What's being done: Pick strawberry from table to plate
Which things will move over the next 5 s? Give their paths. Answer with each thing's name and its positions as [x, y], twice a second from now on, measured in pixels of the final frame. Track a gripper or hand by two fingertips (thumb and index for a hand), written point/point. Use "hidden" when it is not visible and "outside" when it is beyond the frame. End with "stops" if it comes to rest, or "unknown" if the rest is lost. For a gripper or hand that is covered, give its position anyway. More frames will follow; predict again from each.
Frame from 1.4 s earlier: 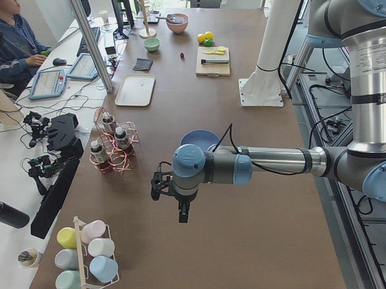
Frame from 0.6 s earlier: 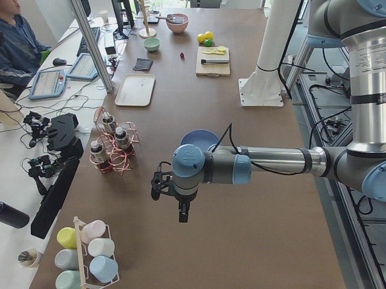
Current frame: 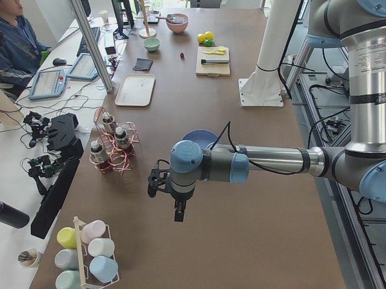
blue plate: [201, 145] [201, 145] [201, 145] [201, 145] [201, 145] [201, 145] [199, 142] [197, 136] [195, 131] [193, 117] [190, 97]
hand on the left: outside outside outside outside outside outside outside outside [25, 54]/[26, 57] [20, 41]/[21, 42] [13, 18]/[11, 16]
robot's left gripper: [178, 217]/[181, 194] [167, 215]/[172, 193] [166, 196]/[173, 174] [169, 181]/[177, 162] [177, 179]/[183, 162] [187, 173]/[191, 156] [192, 169]/[195, 154] [192, 171]/[195, 158] [191, 157]/[191, 156] [185, 132]/[186, 131] [182, 107]/[182, 106]
robot's right gripper: [199, 8]/[198, 3] [199, 8]/[198, 3] [198, 8]/[197, 3] [194, 8]/[193, 3] [191, 15]/[191, 10] [190, 23]/[191, 18] stops

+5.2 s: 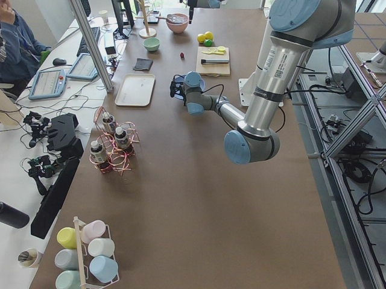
hand on the left: [10, 8]/[7, 5] [10, 9]/[8, 5] [11, 9]/[8, 5] [11, 9]/[8, 5] [16, 24]/[15, 23] [23, 42]/[25, 45] outside outside outside outside outside
robot's left gripper: [184, 102]/[184, 101] [185, 101]/[185, 100] [183, 105]/[184, 99] [170, 121]/[174, 108] [156, 156]/[165, 140] [146, 189]/[159, 172] [154, 202]/[165, 183] [156, 203]/[166, 184] stops
robot's right gripper: [190, 25]/[190, 20] [189, 25]/[190, 20] [187, 27]/[188, 22] [182, 37]/[184, 32] [181, 46]/[182, 41] [181, 47]/[183, 42] [181, 52]/[182, 46] [182, 57]/[183, 52] [181, 59]/[182, 54] [180, 59]/[181, 56] [177, 58]/[178, 57]

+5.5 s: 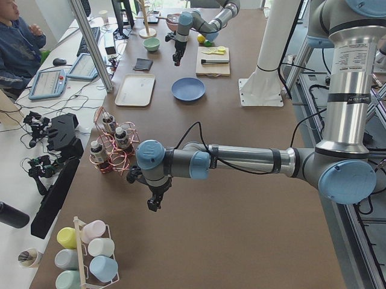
red strawberry: [177, 64] [180, 75] [183, 84] [185, 86] [188, 89] stops
hand on the right: [30, 28]/[32, 25] [22, 22]/[21, 18] [17, 18]/[14, 12] [19, 14]/[16, 8] [21, 11]/[17, 4] [21, 10]/[17, 4] [22, 10]/[17, 4] outside outside outside outside
robot's right gripper: [176, 66]/[178, 65] [179, 83]/[182, 82] [185, 89]/[187, 87] [185, 91]/[189, 87] [179, 86]/[185, 81] [168, 68]/[174, 62] [170, 43]/[172, 36] [181, 22]/[181, 16] [190, 10]/[189, 5] [193, 9]/[192, 4] [194, 10]/[192, 4]

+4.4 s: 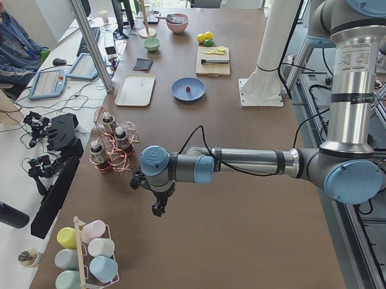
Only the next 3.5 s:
hand on the left: outside outside outside outside outside [22, 32]/[25, 34] [16, 24]/[20, 24] [8, 16]/[14, 12]

